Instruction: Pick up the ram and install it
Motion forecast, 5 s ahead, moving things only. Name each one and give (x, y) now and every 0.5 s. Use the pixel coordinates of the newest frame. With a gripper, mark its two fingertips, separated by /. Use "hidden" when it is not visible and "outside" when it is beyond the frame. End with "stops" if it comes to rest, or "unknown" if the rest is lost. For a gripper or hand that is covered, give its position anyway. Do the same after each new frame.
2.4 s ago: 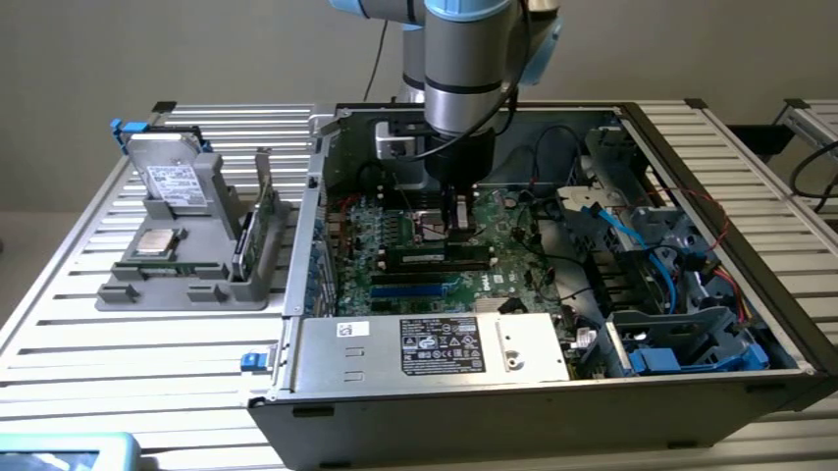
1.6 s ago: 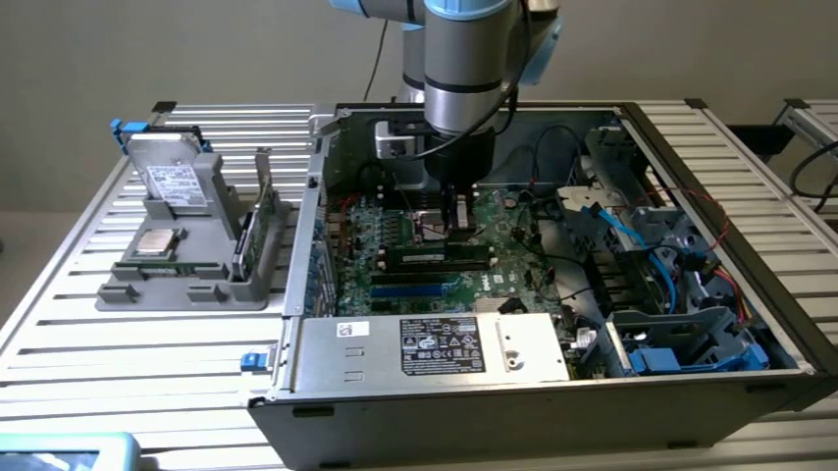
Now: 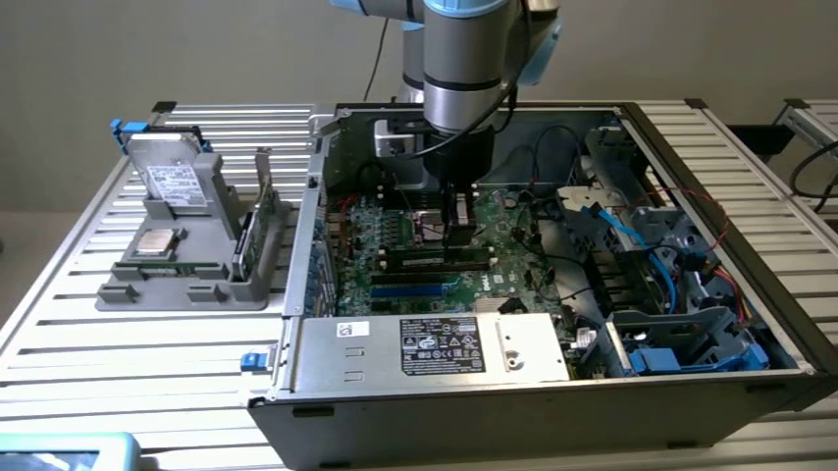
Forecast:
gripper: (450, 246)/(453, 258) (452, 246)/(454, 258) (452, 246)/(454, 258) (453, 252)/(453, 253) (453, 251)/(453, 251) (455, 249)/(455, 249) (459, 244)/(459, 244) (468, 240)/(468, 241) (474, 240)/(474, 240) stops

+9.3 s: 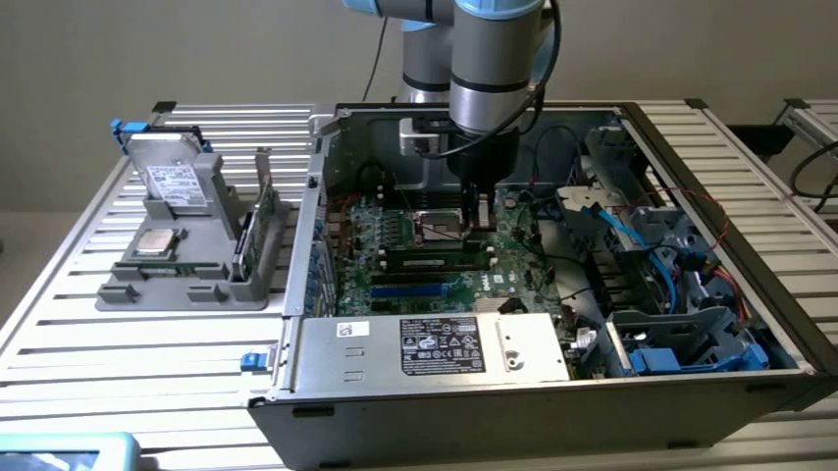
gripper: (470, 251)/(471, 251) (471, 251)/(471, 251) (471, 251)/(471, 251) (471, 251)/(471, 252) (471, 252)/(471, 252) (471, 253)/(471, 253) (471, 253)/(471, 253) (470, 253)/(470, 253) (460, 249)/(460, 249) (442, 250)/(443, 250) (428, 250)/(428, 251)

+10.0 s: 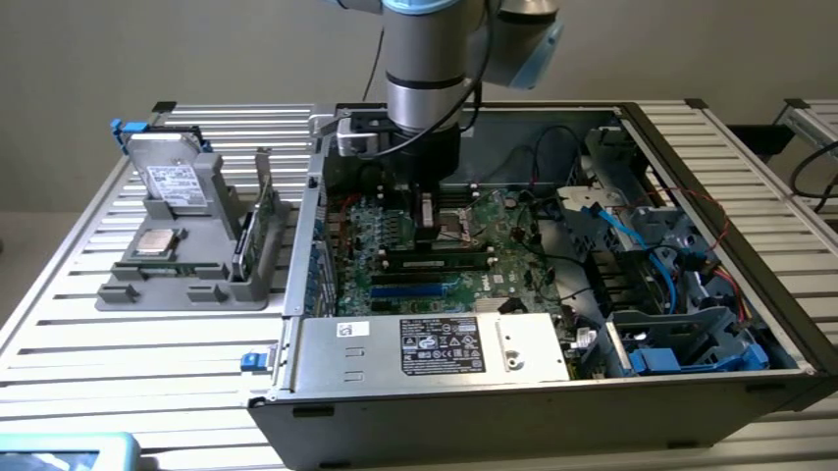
gripper: (423, 251)/(423, 251) (431, 248)/(431, 249) (440, 245)/(440, 246) stops

